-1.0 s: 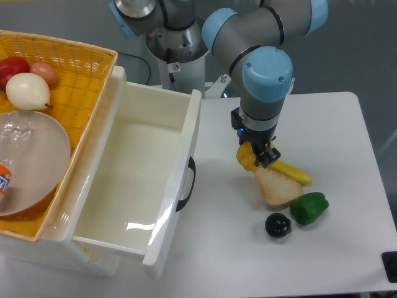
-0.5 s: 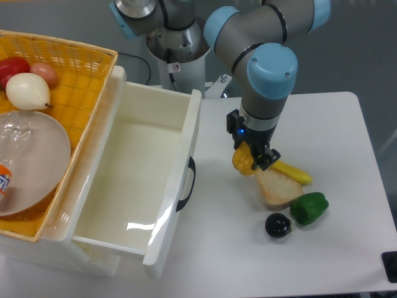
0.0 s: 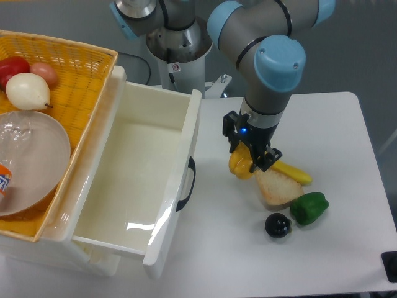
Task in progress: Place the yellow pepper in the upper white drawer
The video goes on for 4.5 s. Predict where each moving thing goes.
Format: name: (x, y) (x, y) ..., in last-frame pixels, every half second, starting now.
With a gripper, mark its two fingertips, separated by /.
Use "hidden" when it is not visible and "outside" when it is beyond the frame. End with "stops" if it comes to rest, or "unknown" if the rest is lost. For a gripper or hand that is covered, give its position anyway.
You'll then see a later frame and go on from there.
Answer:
yellow pepper: (243, 161) (223, 154) (206, 141) (186, 131) (163, 135) (159, 165) (144, 193) (135, 211) (139, 210) (141, 210)
gripper: (243, 161)/(241, 159) (222, 157)/(219, 156) (207, 141)/(204, 139) (184, 136)/(181, 134) (161, 140)/(155, 136) (169, 151)/(133, 127) (170, 151)/(133, 127) (209, 162)/(170, 140) (239, 169)/(205, 146) (266, 165)/(236, 142)

